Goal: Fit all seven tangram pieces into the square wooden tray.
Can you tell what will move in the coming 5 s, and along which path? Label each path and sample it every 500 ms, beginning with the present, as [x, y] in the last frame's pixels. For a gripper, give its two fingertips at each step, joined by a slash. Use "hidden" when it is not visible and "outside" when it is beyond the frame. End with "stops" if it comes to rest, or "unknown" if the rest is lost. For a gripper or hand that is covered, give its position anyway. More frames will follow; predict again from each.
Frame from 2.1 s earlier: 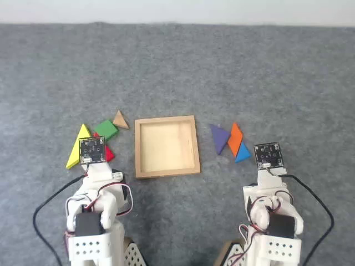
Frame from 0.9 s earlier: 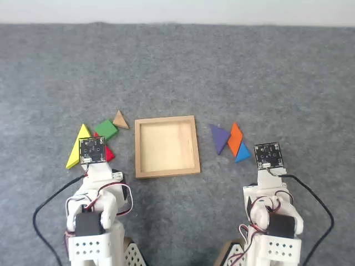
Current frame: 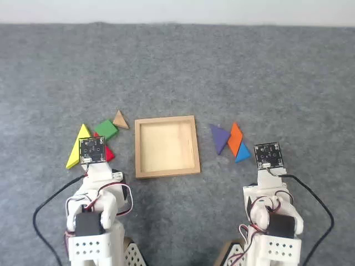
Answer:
right gripper: [261, 185]/[266, 185] [261, 185]/[266, 185] [261, 185]/[266, 185] [261, 185]/[266, 185] [247, 157]/[257, 156] [226, 138]/[235, 135] [217, 138]/[226, 133] [217, 139]/[226, 133] [216, 138]/[227, 132] [214, 138]/[227, 132] [211, 143]/[229, 135]

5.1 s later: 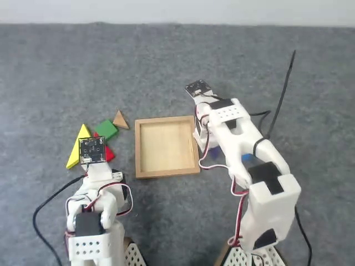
purple triangle: [220, 142] [220, 143] [221, 145] [221, 148] [221, 149] [221, 150] [222, 150] [223, 150] [223, 144] [213, 132] [190, 141]
small blue triangle: [244, 154] [245, 154] [247, 155] [249, 156] [251, 157] [254, 158] stops
right gripper: [211, 145]/[229, 136] [210, 144]/[230, 137] [210, 146]/[231, 139] [209, 150]/[233, 144] [209, 151]/[233, 146] [210, 150]/[234, 149] [211, 149]/[234, 150] [213, 150]/[232, 150] [215, 143]/[230, 143] [205, 131]/[221, 131] [182, 139]/[197, 138]

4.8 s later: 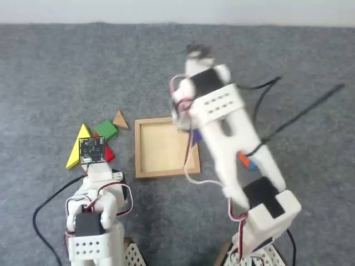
purple triangle: [198, 131] [179, 155] [180, 156] [180, 157] [181, 157] [182, 158] [184, 157] [184, 157] [184, 161] [184, 161] [191, 166]
square wooden tray: [166, 146] [166, 146] [166, 146] [166, 146] [166, 146] [166, 146] [166, 146] [166, 146] [166, 146] [166, 146] [172, 151]
right gripper: [190, 130]/[205, 129] [171, 154]/[186, 152] [171, 155]/[185, 150] [172, 157]/[184, 149] [172, 158]/[183, 147] [173, 159]/[184, 149] [177, 149]/[189, 139] [176, 143]/[190, 134] [183, 154]/[195, 145] [170, 144]/[181, 136] [181, 162]/[191, 154]

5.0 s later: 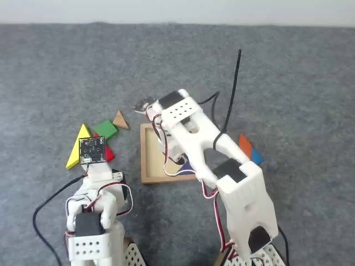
orange parallelogram: [245, 150] [245, 150] [245, 150] [245, 150] [245, 150] [243, 151] [231, 149] [211, 145] [191, 141] [190, 142] [189, 143]
right gripper: [181, 162]/[191, 154] [194, 146]/[204, 139] [242, 145]/[254, 142] [241, 150]/[255, 150] [239, 148]/[253, 147] [239, 148]/[249, 148] [227, 146]/[236, 145] [207, 141]/[216, 139] [187, 136]/[196, 134] stops

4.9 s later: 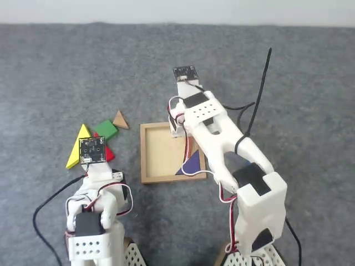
right gripper: [185, 137]/[195, 136] [187, 131]/[201, 129] [181, 131]/[191, 128] [187, 137]/[196, 134] [191, 139]/[199, 136] [194, 139]/[201, 136] [187, 136]/[193, 133] [182, 134]/[189, 131] [182, 142]/[188, 139] [179, 146]/[185, 142] [199, 133]/[205, 130]

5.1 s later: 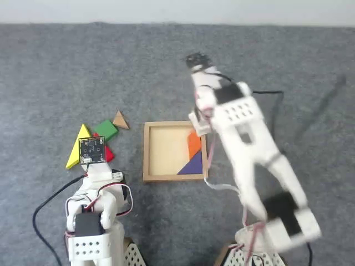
green square: [106, 130] [106, 130] [106, 130] [106, 130] [106, 130] [105, 130] [101, 133] [98, 135] stops
large red triangle: [100, 154] [100, 154] [100, 154] [100, 154] [100, 154] [99, 154] [97, 158] stops
left gripper: [105, 178]/[100, 179] [105, 178]/[100, 179] [87, 174]/[82, 171] [94, 149]/[88, 146] [105, 130]/[95, 131] [117, 119]/[101, 124] [125, 120]/[102, 127] [130, 119]/[106, 125] [130, 119]/[107, 124] [129, 122]/[110, 125] [129, 125]/[112, 126]
right gripper: [206, 129]/[212, 126] [219, 143]/[225, 141] [219, 144]/[225, 142] stops

